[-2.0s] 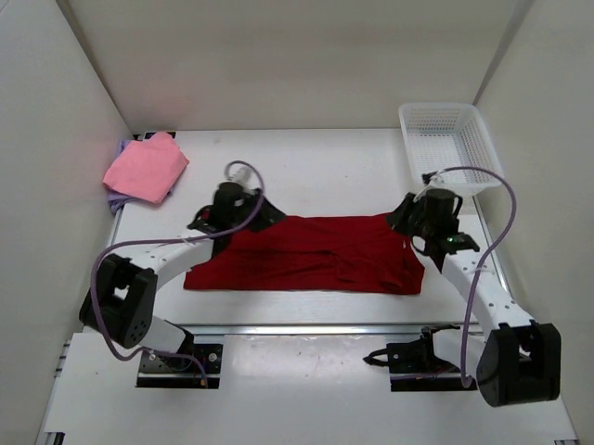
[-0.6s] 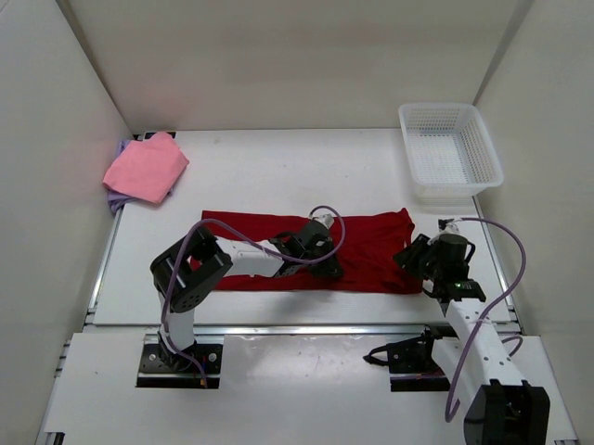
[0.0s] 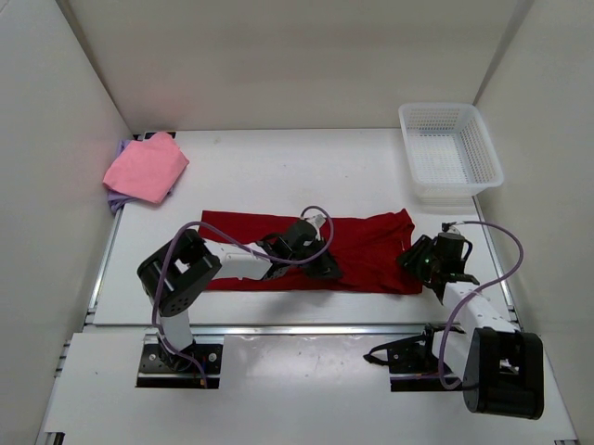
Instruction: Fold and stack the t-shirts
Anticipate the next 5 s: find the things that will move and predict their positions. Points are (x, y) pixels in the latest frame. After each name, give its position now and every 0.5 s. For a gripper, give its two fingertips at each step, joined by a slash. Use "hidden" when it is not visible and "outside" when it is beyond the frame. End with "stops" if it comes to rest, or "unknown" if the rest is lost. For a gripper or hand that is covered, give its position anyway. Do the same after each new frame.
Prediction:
red t-shirt: (308, 253) (308, 254) (308, 255) (308, 257) (305, 256) (300, 251) (280, 224) (279, 222) (282, 222) (295, 229) (316, 241)
robot's left gripper: (341, 274)/(342, 274) (342, 277)/(344, 276) (326, 281)/(340, 276) (282, 237)/(290, 230) (246, 242)/(250, 233) (262, 204)/(268, 201) (253, 227)/(261, 225) (259, 227)/(260, 227) (256, 233)/(259, 232) (265, 233)/(271, 232) (289, 192)/(302, 190)
robot's right gripper: (398, 258)/(403, 262) (406, 249)/(406, 249) (405, 245)/(409, 249) (379, 273)/(379, 273) (386, 277)/(387, 278) (364, 254)/(364, 254) (315, 159)/(323, 161) (301, 243)/(306, 243) (277, 249)/(283, 250) (335, 256)/(335, 256) (359, 255)/(363, 256)

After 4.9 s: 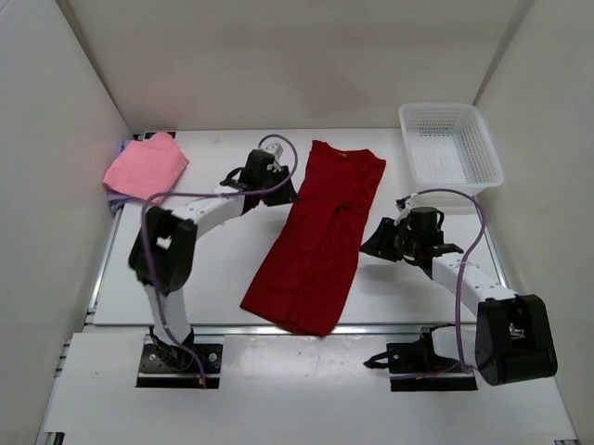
red t-shirt: (316, 241) (316, 241) (297, 224) (290, 219) (290, 219) (290, 219) (290, 225) (293, 212) (294, 197) (295, 191) (294, 190)
robot's left gripper: (287, 199)/(298, 197) (313, 174)/(314, 174) (270, 163)/(272, 161) (241, 221)/(258, 214) (236, 284)/(252, 278) (246, 291)/(253, 288) (248, 300)/(248, 300) (253, 263)/(253, 263) (253, 214)/(253, 213) (260, 195)/(260, 195) (247, 192)/(256, 186)
robot's right gripper: (360, 250)/(365, 251) (356, 262)/(360, 263) (353, 265)/(358, 267) (334, 295)/(341, 296) (333, 297)/(340, 298) (329, 298)/(332, 298) (332, 305)/(332, 305) (339, 266)/(339, 266) (334, 201)/(334, 201) (336, 199)/(336, 199) (334, 185)/(335, 185)

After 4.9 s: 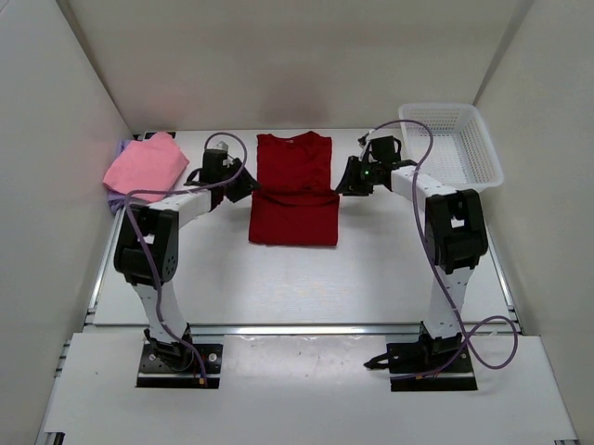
red t-shirt: (294, 190) (294, 190) (294, 192) (294, 193) (294, 193) (294, 193) (296, 208) (299, 226) (303, 201) (302, 188) (302, 188)
robot's left gripper: (250, 191)/(260, 184) (273, 229)/(280, 226) (271, 241)/(280, 236) (245, 240)/(256, 233) (250, 247)/(258, 241) (255, 244)/(258, 242) (253, 246)/(254, 245) (245, 290)/(247, 289) (259, 181)/(260, 181) (241, 169)/(252, 160) (258, 210)/(273, 198)
robot's right gripper: (336, 191)/(340, 192) (296, 205)/(296, 205) (296, 175)/(296, 175) (308, 187)/(308, 187) (339, 239)/(346, 241) (330, 241)/(334, 243) (333, 245)/(333, 245) (341, 293)/(341, 293) (336, 159)/(336, 159) (331, 144)/(338, 147) (335, 148)/(346, 148)

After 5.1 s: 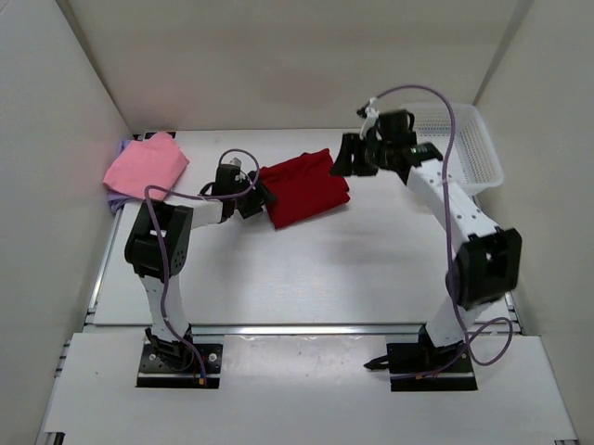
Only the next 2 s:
red t-shirt: (302, 188) (323, 174) (216, 129) (183, 142) (152, 158)
robot's left gripper: (261, 208)/(276, 197) (295, 176)/(295, 176) (209, 113)/(210, 112) (178, 190)/(189, 166) (276, 209)/(301, 204)
robot's right gripper: (332, 171)/(344, 171) (358, 221)/(368, 222) (363, 232)/(373, 233) (360, 243)/(371, 243) (348, 261)/(371, 259)

